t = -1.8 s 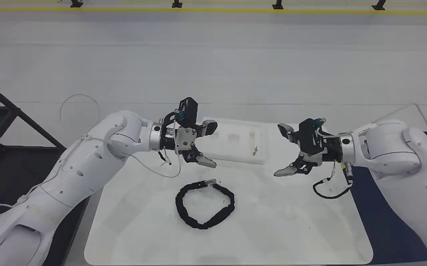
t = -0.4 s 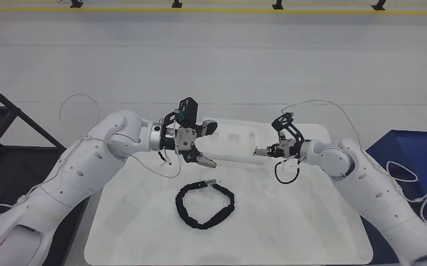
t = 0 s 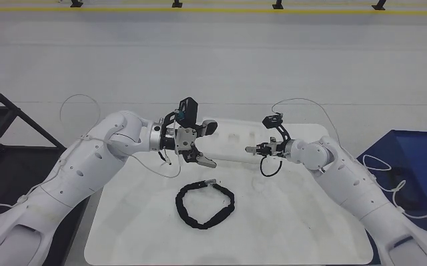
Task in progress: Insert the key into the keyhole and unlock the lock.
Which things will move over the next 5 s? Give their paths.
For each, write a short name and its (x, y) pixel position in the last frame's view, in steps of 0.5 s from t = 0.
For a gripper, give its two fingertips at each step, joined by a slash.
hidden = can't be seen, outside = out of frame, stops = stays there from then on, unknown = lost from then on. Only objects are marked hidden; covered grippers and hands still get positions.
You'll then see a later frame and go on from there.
small metal key: (255, 151) (255, 151) (255, 151) (255, 151) (255, 151) (255, 145) (256, 138) (258, 132) (270, 129) (287, 127) (292, 128)
robot's right gripper: (245, 150)/(268, 143) (245, 149)/(268, 143) (239, 150)/(264, 148) (234, 153)/(260, 149) (244, 153)/(255, 152) (253, 151)/(253, 151) (252, 139)/(252, 139) (253, 132)/(253, 132) (267, 127)/(267, 127) (289, 126)/(289, 126) (291, 126)/(291, 126)

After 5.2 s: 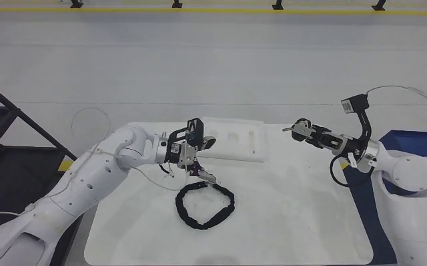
small metal key: (292, 128) (292, 128) (292, 128) (292, 128) (292, 128) (292, 128) (292, 128) (286, 134) (278, 141) (270, 147) (264, 157)
black chain lock: (205, 205) (205, 205) (205, 205) (205, 205) (205, 205) (206, 205) (207, 202) (210, 192) (215, 184) (219, 176) (221, 179)
robot's left gripper: (215, 141)/(215, 182) (211, 171)/(209, 210) (208, 166)/(206, 202) (206, 168)/(204, 201) (208, 172)/(207, 198) (210, 183)/(210, 186) (214, 177)/(214, 180) (222, 163)/(222, 166) (230, 153)/(230, 157) (229, 153)/(229, 157) (235, 157)/(235, 161)
robot's right gripper: (291, 126)/(291, 126) (291, 126)/(291, 126) (291, 126)/(291, 126) (291, 126)/(291, 126) (291, 126)/(291, 126) (291, 126)/(291, 126) (291, 126)/(291, 126) (285, 132)/(285, 132) (269, 145)/(269, 145) (268, 145)/(268, 145) (261, 154)/(262, 154)

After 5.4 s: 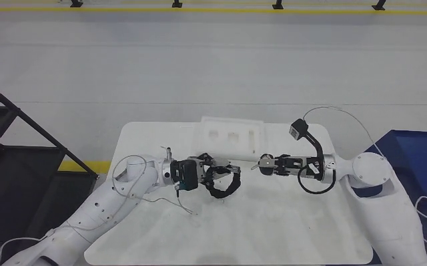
small metal key: (260, 165) (257, 166) (255, 168) (251, 171) (243, 176) (242, 174) (246, 167) (249, 160) (249, 161) (247, 164) (243, 168)
black chain lock: (222, 182) (223, 181) (222, 179) (224, 179) (235, 185) (235, 186) (228, 184) (221, 183) stops
robot's left gripper: (231, 165)/(232, 169) (233, 165)/(233, 169) (231, 160)/(232, 165) (227, 161)/(229, 165) (235, 169)/(236, 173) (236, 168)/(237, 172) (230, 162)/(232, 166) (223, 165)/(225, 169) (222, 166)/(224, 170) (221, 173)/(224, 176) (220, 171)/(222, 174)
robot's right gripper: (257, 163)/(257, 163) (252, 166)/(252, 166) (253, 163)/(253, 163) (247, 171)/(247, 171) (241, 174)/(241, 174) (238, 175)/(238, 175) (247, 158)/(247, 158) (248, 156)/(248, 156) (251, 153)/(251, 153) (249, 157)/(249, 157) (243, 163)/(243, 163)

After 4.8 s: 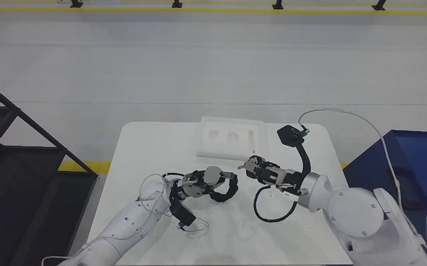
small metal key: (246, 166) (240, 169) (237, 169) (235, 169) (234, 168) (231, 168) (230, 167) (233, 161) (238, 155) (242, 157) (246, 161)
black chain lock: (222, 186) (221, 183) (220, 181) (221, 183) (220, 183) (221, 181) (220, 181) (219, 179) (218, 177) (219, 178) (221, 182)
robot's left gripper: (223, 174)/(225, 177) (219, 169)/(221, 171) (220, 169)/(222, 172) (220, 170)/(223, 172) (220, 170)/(223, 172) (219, 166)/(222, 169) (220, 166)/(222, 169) (219, 161)/(222, 165) (221, 157)/(223, 161) (225, 158)/(227, 162) (227, 164)/(229, 169)
robot's right gripper: (244, 163)/(244, 163) (238, 168)/(238, 168) (235, 166)/(236, 166) (234, 164)/(234, 164) (234, 162)/(234, 162) (231, 164)/(231, 164) (229, 166)/(230, 166) (220, 173)/(247, 161) (236, 196)/(252, 163) (236, 201)/(252, 166) (255, 197)/(259, 148)

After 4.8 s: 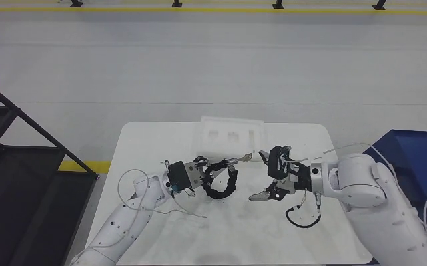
small metal key: (244, 158) (248, 165) (250, 167) (252, 168) (254, 171) (254, 175) (244, 188) (232, 201) stops
black chain lock: (220, 179) (223, 186) (227, 189) (236, 194) (246, 200) (250, 203) stops
robot's left gripper: (226, 160)/(227, 164) (230, 168)/(231, 172) (232, 169)/(233, 174) (234, 171)/(235, 175) (236, 176)/(236, 176) (235, 180)/(235, 181) (225, 160)/(231, 187) (212, 138)/(215, 182) (210, 114)/(214, 155) (209, 112)/(211, 153) (208, 113)/(208, 154)
robot's right gripper: (250, 202)/(257, 157) (251, 194)/(255, 149) (245, 170)/(245, 169) (247, 166)/(247, 166) (250, 169)/(250, 168) (253, 173)/(253, 172) (248, 185)/(259, 172) (251, 190)/(259, 157) (251, 172)/(256, 131) (250, 161)/(255, 119) (251, 160)/(256, 118)

